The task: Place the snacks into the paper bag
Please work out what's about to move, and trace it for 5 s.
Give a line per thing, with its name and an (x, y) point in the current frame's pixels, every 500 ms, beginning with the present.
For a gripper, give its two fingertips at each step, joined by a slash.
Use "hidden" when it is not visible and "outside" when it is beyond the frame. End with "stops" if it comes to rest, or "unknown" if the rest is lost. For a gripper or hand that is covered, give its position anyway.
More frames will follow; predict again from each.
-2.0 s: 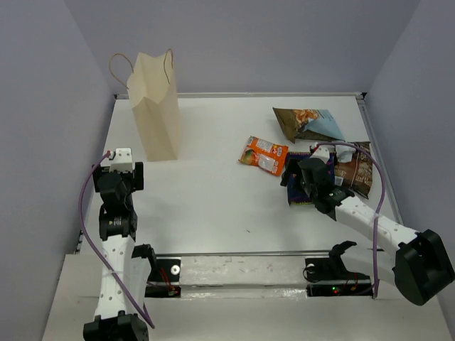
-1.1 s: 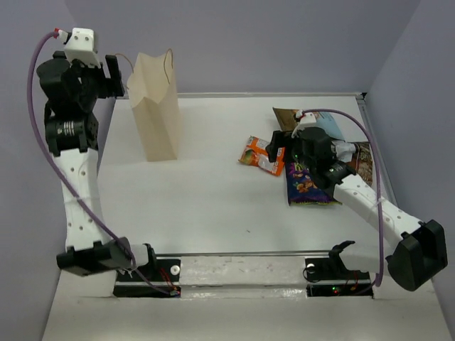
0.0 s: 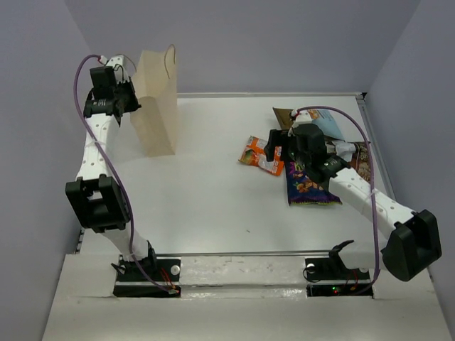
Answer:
tan paper bag: (154, 103) (168, 114) (179, 126) (180, 129) (179, 128) (183, 130) (182, 128) (185, 126) stops
orange snack packet: (263, 156) (263, 156) (263, 156) (262, 153) (244, 60) (166, 53) hidden hidden hidden hidden hidden
light blue cassava chips bag: (308, 125) (308, 125) (308, 125) (308, 125) (308, 125) (308, 125) (308, 125) (308, 125) (308, 125) (308, 125) (298, 84)
robot's left gripper: (138, 102)/(138, 102) (148, 114)/(148, 114) (158, 125)/(158, 125) (160, 129)/(160, 129) (160, 128)/(160, 128) (165, 128)/(165, 128) (165, 126)/(165, 126) stops
robot's right gripper: (265, 148)/(288, 146) (265, 153)/(288, 152) (252, 158)/(273, 153) (260, 154)/(260, 154) (245, 67)/(245, 67) (167, 48)/(167, 48) (166, 97)/(177, 93) (166, 76)/(185, 67) (309, 81)/(329, 95) (306, 112)/(320, 127) (311, 117)/(311, 117)

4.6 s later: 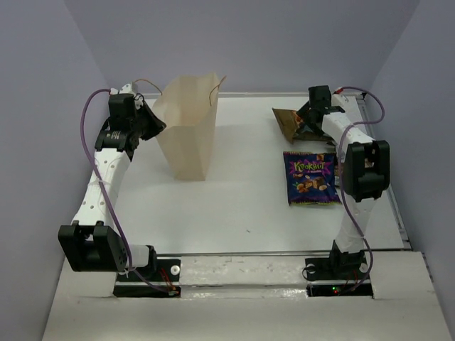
light blue cassava chips bag: (307, 125) (295, 74) (263, 14) (238, 36) (214, 57) (191, 82) (182, 117) stops
purple Krokant candy bag: (311, 178) (311, 178) (311, 178) (311, 178) (311, 178) (311, 178) (311, 178) (311, 178) (309, 178) (302, 151) (286, 102)
robot's left gripper: (165, 124)/(165, 124) (165, 124)/(165, 124) (165, 123)/(165, 123) (165, 123)/(165, 123) (158, 120)/(158, 120) stops
robot's right gripper: (305, 117)/(318, 130) (311, 117)/(311, 117) (267, 14)/(267, 14) (185, 55)/(185, 55) (197, 82)/(197, 82) (191, 96)/(197, 90) (188, 82)/(210, 64) (312, 128)/(336, 135) (307, 176)/(328, 185) (302, 177)/(302, 177) (291, 95)/(291, 95)

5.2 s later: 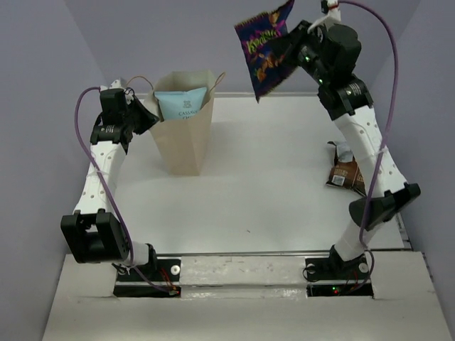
purple Krokant candy bag: (267, 50) (179, 66) (186, 87) (181, 95) (180, 98) (183, 97) (189, 105) (192, 113) (192, 117) (191, 117) (189, 119)
robot's right gripper: (267, 40)/(267, 40) (183, 56)/(183, 56) (184, 86)/(184, 86) (184, 102)/(184, 102) (169, 102)/(189, 91) (193, 47)/(202, 43) (174, 111)/(174, 111) (174, 113)/(179, 112) (284, 21)/(313, 26) (337, 153)/(361, 159) (334, 175)/(355, 178)

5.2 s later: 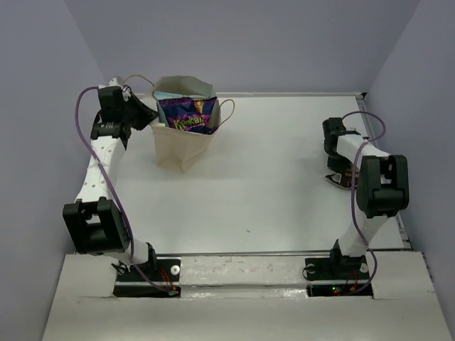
tan paper bag: (184, 121) (183, 121) (183, 121) (183, 121) (182, 121) (183, 121) (183, 122) (183, 123) (182, 124) (181, 124) (174, 118)
purple Krokant candy bag: (188, 120) (186, 122) (186, 124) (186, 126) (186, 128) (186, 131) hidden (188, 133) (188, 133) (188, 133) hidden
brown Kettle chips bag: (349, 166) (267, 105) (177, 47) (174, 74) (171, 98) (168, 98) (172, 99) (176, 102) (176, 103) (175, 102) (165, 93)
robot's left gripper: (158, 113)/(158, 113) (157, 113)/(157, 113) (157, 113)/(157, 113) (156, 113)/(156, 113) (156, 113)/(156, 113) (156, 113)/(156, 113) (157, 113)/(157, 113) (155, 113)/(155, 113) (155, 113)/(155, 113) (155, 113)/(155, 113) (142, 103)/(142, 103)
robot's right gripper: (341, 173)/(342, 173) (298, 94)/(298, 94) (197, 75)/(197, 75) (183, 114)/(194, 113) (180, 85)/(182, 85) (172, 106)/(173, 106) (184, 112)/(184, 112) (174, 94)/(194, 88) (215, 88)/(239, 93) (220, 116)/(223, 116) (202, 82)/(202, 82)

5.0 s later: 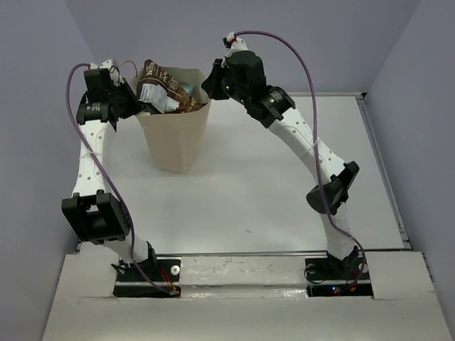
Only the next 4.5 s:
tan paper bag: (173, 117) (193, 123) (195, 129) stops
light blue cassava chips bag: (175, 108) (193, 112) (195, 118) (193, 121) hidden hidden hidden (196, 121) stops
brown Kettle chips bag: (164, 92) (179, 97) (181, 105) (181, 109) (186, 109) stops
robot's left gripper: (144, 104)/(144, 104) (162, 114)/(162, 114) (163, 118)/(168, 118) (127, 96)/(155, 94) (122, 101)/(148, 97) (127, 95)/(152, 92) (129, 96)/(154, 93) (120, 83)/(146, 80) (62, 133)/(88, 120) (87, 167)/(113, 160)
robot's right gripper: (203, 83)/(203, 83) (200, 75)/(200, 75) (200, 94)/(200, 94) (199, 91)/(199, 91) (192, 98)/(209, 94) (198, 98)/(221, 94) (207, 103)/(231, 102) (227, 93)/(253, 92) (311, 131)/(337, 140) (305, 160)/(327, 169)

